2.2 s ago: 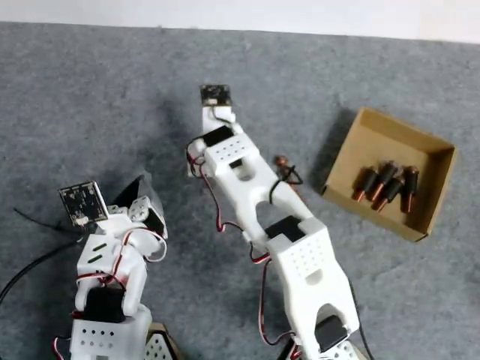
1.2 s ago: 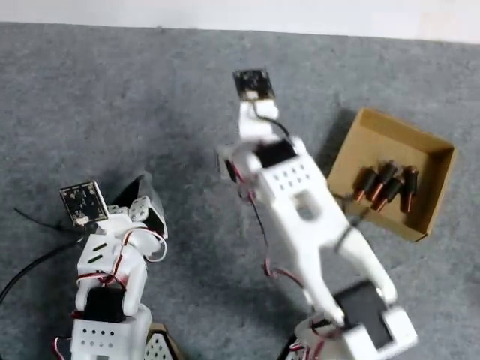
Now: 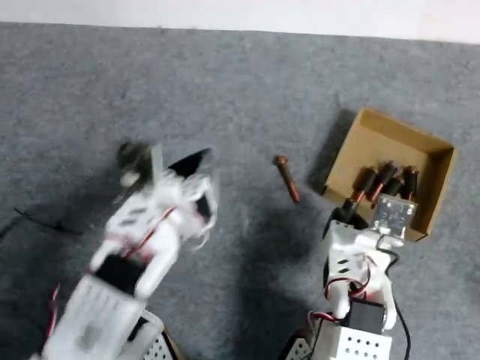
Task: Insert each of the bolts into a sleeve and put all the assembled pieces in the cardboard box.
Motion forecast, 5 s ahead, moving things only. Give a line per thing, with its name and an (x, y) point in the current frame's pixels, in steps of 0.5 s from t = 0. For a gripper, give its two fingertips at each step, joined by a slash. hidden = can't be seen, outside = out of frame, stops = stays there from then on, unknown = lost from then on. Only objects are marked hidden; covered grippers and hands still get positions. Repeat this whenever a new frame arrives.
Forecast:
copper bolt: (288, 179) (288, 179) (288, 179) (288, 179) (285, 179) (277, 179) (268, 176) (265, 169) (255, 154) (238, 144) (238, 152)
black sleeve: (347, 211) (354, 206) (351, 206) (349, 206) (347, 207) (348, 205) (319, 192) (297, 184) (275, 186) (268, 188) (263, 186)
left gripper: (206, 149)/(212, 151) (273, 163)/(292, 165) (272, 169)/(293, 166) (271, 174)/(292, 168) (271, 176)/(288, 172) (273, 174)/(281, 173) (264, 169)/(273, 168) (261, 159)/(270, 159) (251, 140)/(261, 140) (230, 130)/(242, 129) (229, 137)/(241, 136)
right gripper: (339, 209)/(355, 214) (345, 204)/(361, 210) (342, 204)/(359, 209) (340, 204)/(356, 209) (338, 205)/(355, 209) (339, 202)/(355, 207) (310, 192)/(326, 191) (288, 185)/(304, 181) (266, 189)/(282, 182) (259, 191)/(276, 183) (255, 189)/(270, 180)

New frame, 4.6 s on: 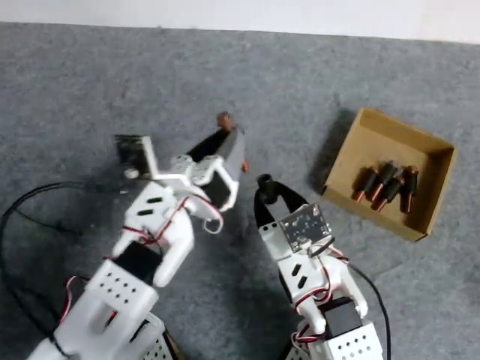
copper bolt: (235, 142) (239, 155) (242, 157) (234, 154) (233, 159) (232, 164) (250, 187) (260, 190) (287, 190) (355, 171) (369, 159)
black sleeve: (267, 188) (262, 185) (250, 196) (247, 196) (246, 196) (245, 197) (254, 198) (262, 195) (286, 187) (356, 167) (371, 156)
left gripper: (225, 128)/(238, 128) (230, 139)/(242, 138) (235, 141)/(247, 140) (225, 137)/(236, 135) (224, 143)/(236, 141) (223, 148)/(235, 146) (241, 172)/(252, 171) (230, 173)/(254, 169) (210, 171)/(251, 163) (189, 165)/(228, 150) (172, 165)/(211, 148)
right gripper: (259, 191)/(275, 183) (253, 188)/(269, 179) (241, 197)/(257, 187) (239, 199)/(253, 187) (238, 200)/(253, 188) (237, 200)/(253, 189) (247, 201)/(264, 189) (253, 196)/(271, 185) (276, 183)/(293, 176) (346, 160)/(366, 159) (361, 152)/(379, 155)

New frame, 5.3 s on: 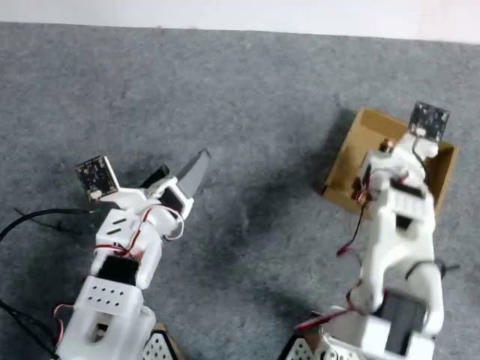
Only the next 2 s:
copper bolt: (375, 160) (346, 166) (350, 168) (353, 170) (357, 172)
black sleeve: (377, 157) (350, 160) (354, 162) (357, 164) (361, 166)
left gripper: (166, 168)/(206, 150) (166, 169)/(206, 151) (166, 195)/(206, 183) (166, 220)/(206, 214) (167, 245)/(205, 245)
right gripper: (371, 153)/(385, 160) (349, 155)/(367, 165) (336, 177)/(350, 183) (324, 199)/(334, 200) (311, 220)/(317, 218)

